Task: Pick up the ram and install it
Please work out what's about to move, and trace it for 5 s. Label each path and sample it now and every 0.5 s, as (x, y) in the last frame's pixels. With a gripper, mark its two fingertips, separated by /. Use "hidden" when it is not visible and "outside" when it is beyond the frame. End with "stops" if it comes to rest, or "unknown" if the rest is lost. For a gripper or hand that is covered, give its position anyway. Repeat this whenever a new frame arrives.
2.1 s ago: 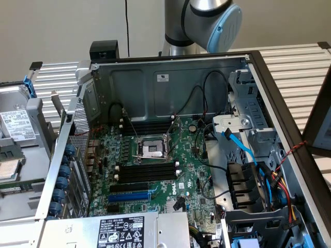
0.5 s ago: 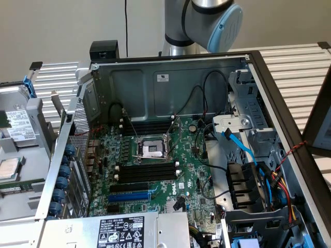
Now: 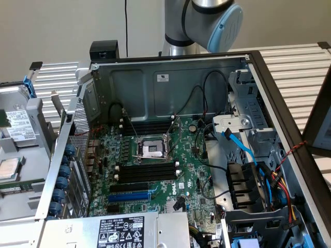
green RAM stick: (4, 119) (8, 118) (11, 118) (13, 117) (22, 116) (31, 114) (44, 113) (57, 112) (70, 110) (84, 109) (97, 108)
black robot gripper: outside outside outside (13, 117)/(16, 114) (27, 115)/(29, 112) (41, 113)/(43, 110) (54, 111)/(56, 108) (67, 110)/(69, 107) (81, 108)/(83, 105) (94, 107)/(96, 104) (108, 106)/(109, 103)

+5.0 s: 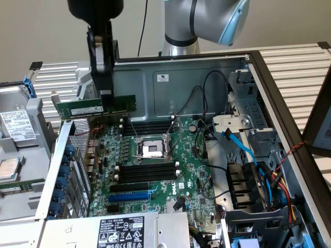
green RAM stick: (97, 108) (110, 109) (121, 109) (130, 110) (138, 110) (142, 113) (143, 116) (144, 121) (144, 125) (145, 128) (146, 131)
black robot gripper: (108, 106)/(109, 103) (121, 106)/(122, 103) (132, 107)/(133, 104) (140, 107)/(141, 105) (149, 108)/(149, 106) (153, 111)/(153, 108) (153, 115)/(153, 113) (154, 120)/(154, 117) (154, 124)/(154, 122) (154, 128)/(154, 125) (154, 131)/(154, 129)

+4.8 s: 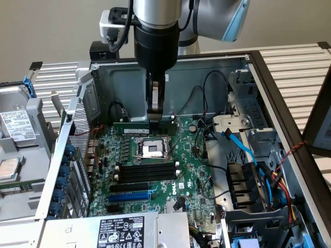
green RAM stick: (145, 130) (146, 133) (147, 137) (147, 139) (148, 142) (148, 145) (147, 148) (147, 150) (147, 153) (146, 155) (146, 158)
black robot gripper: (154, 130)/(154, 127) (154, 134)/(154, 131) (154, 137)/(154, 134) (155, 140)/(155, 137) (155, 142)/(155, 139) (156, 145)/(156, 142) (155, 147)/(155, 144) (155, 150)/(155, 147) (155, 152)/(154, 149) (154, 154)/(154, 152) (154, 157)/(154, 154)

